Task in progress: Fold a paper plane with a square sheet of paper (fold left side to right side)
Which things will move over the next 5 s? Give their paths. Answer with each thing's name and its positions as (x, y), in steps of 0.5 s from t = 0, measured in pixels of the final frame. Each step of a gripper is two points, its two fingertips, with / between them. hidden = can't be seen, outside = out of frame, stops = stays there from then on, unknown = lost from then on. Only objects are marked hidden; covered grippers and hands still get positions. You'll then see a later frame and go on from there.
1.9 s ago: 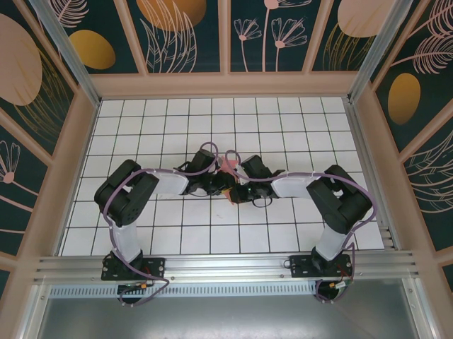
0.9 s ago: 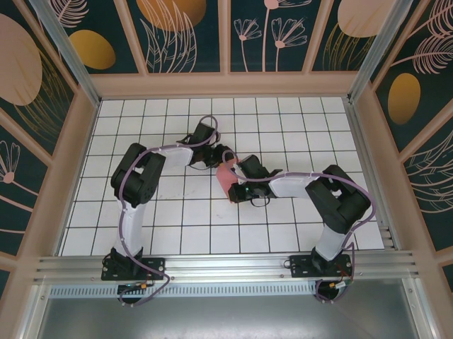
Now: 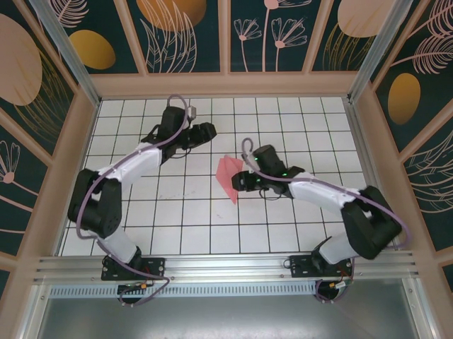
pink folded paper: (229, 176) (229, 176) (229, 176) (229, 176) (231, 176) (234, 176) (234, 175) (236, 169) (236, 161) (235, 159) (237, 153)
robot's left gripper: (205, 137)/(215, 132) (218, 171)/(227, 166) (220, 170)/(228, 165) (220, 170)/(228, 165) (224, 168)/(232, 164) (228, 169)/(236, 165) (227, 168)/(236, 162) (224, 151)/(234, 145) (231, 145)/(237, 139) (235, 142)/(236, 141) (236, 137)/(236, 137)
robot's right gripper: (233, 183)/(241, 182) (251, 175)/(258, 176) (239, 172)/(245, 174) (235, 173)/(237, 174) (239, 173)/(239, 174) (240, 175)/(241, 175) (240, 171)/(240, 171) (246, 166)/(246, 166) (246, 157)/(247, 157) (246, 156)/(246, 156) (258, 151)/(262, 153)

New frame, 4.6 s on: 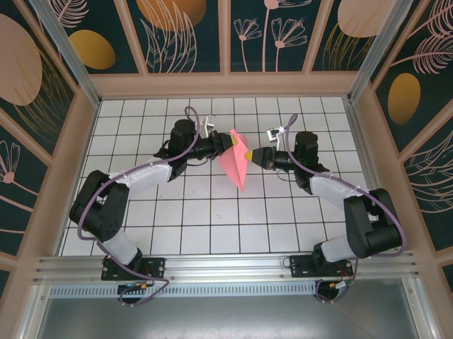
pink folded paper: (235, 159) (237, 151) (238, 145) (239, 143) (242, 147) (246, 156) (249, 166) (247, 174) (245, 177) (246, 177) (248, 182)
robot's left gripper: (235, 142)/(236, 141) (236, 134)/(236, 134) (236, 128)/(236, 128) (236, 126)/(236, 126) (226, 130)/(230, 126) (173, 123)/(187, 118) (155, 130)/(171, 124) (157, 133)/(174, 126) (196, 155)/(210, 148) (229, 167)/(239, 162) (238, 172)/(238, 171)
robot's right gripper: (246, 155)/(246, 156) (259, 156)/(263, 159) (242, 171)/(244, 174) (239, 164)/(240, 166) (244, 163)/(244, 163) (251, 159)/(253, 159) (256, 181)/(258, 180) (244, 196)/(254, 187) (250, 177)/(270, 173) (264, 171)/(277, 175) (267, 174)/(274, 177)

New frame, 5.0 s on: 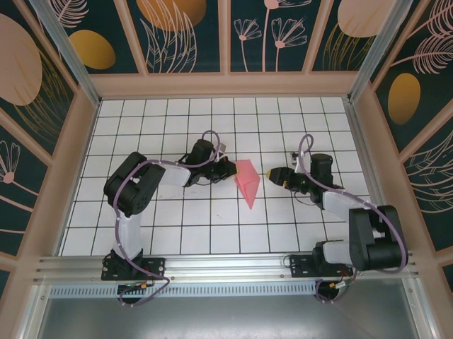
robot's left gripper: (238, 171)/(238, 171) (235, 177)/(235, 177) (236, 178)/(236, 178) (218, 169)/(226, 166) (229, 182)/(240, 185) (235, 192)/(248, 197) (235, 195)/(249, 201) (237, 197)/(248, 202) (238, 198)/(247, 202) (244, 200)/(246, 201) (247, 193)/(247, 193)
robot's right gripper: (267, 174)/(274, 177) (258, 173)/(263, 175) (249, 176)/(253, 177) (252, 176)/(252, 176) (253, 172)/(253, 173) (252, 172)/(252, 172) (252, 173)/(252, 173) (252, 173)/(253, 173) (254, 175)/(254, 175) (255, 168)/(261, 172) (262, 177)/(272, 182)

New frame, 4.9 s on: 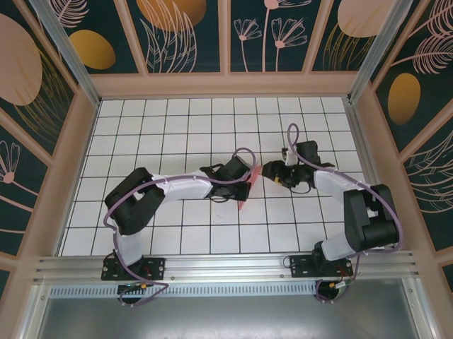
robot's left gripper: (245, 194)/(246, 194) (252, 194)/(252, 194) (252, 197)/(252, 197) (251, 196)/(251, 195) (250, 194)/(251, 194) (247, 191)/(252, 190) (238, 175)/(242, 173) (242, 179)/(246, 177) stops
robot's right gripper: (262, 173)/(271, 178) (257, 180)/(267, 186) (257, 184)/(265, 189) (253, 180)/(260, 184) (250, 178)/(257, 182) stops

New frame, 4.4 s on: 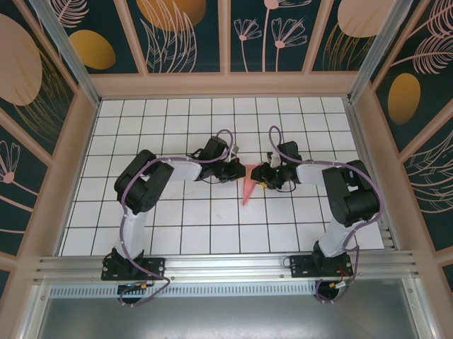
robot's left gripper: (246, 175)/(246, 174) (245, 176)/(245, 176) (244, 178)/(245, 178) (245, 179)/(245, 178) (245, 178)/(246, 178) (245, 178)/(246, 178) (245, 179)/(246, 178) (245, 178)/(247, 177) (230, 183)/(237, 181) (250, 194)/(257, 193) (250, 197)/(256, 196)

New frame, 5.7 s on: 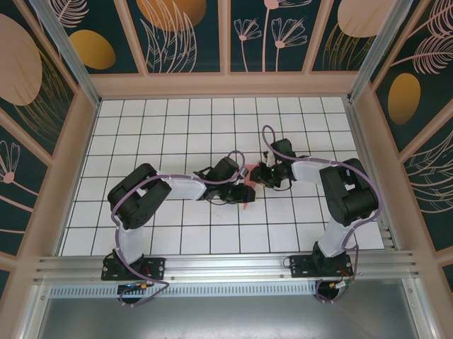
robot's right gripper: (251, 180)/(256, 182) (256, 170)/(261, 173) (254, 182)/(256, 183) (249, 183)/(251, 184) (250, 183)/(252, 183) (251, 180)/(253, 180) (253, 176)/(255, 177) (257, 170)/(259, 170) (258, 167)/(260, 168) (262, 160)/(265, 161) (270, 150)/(274, 151)

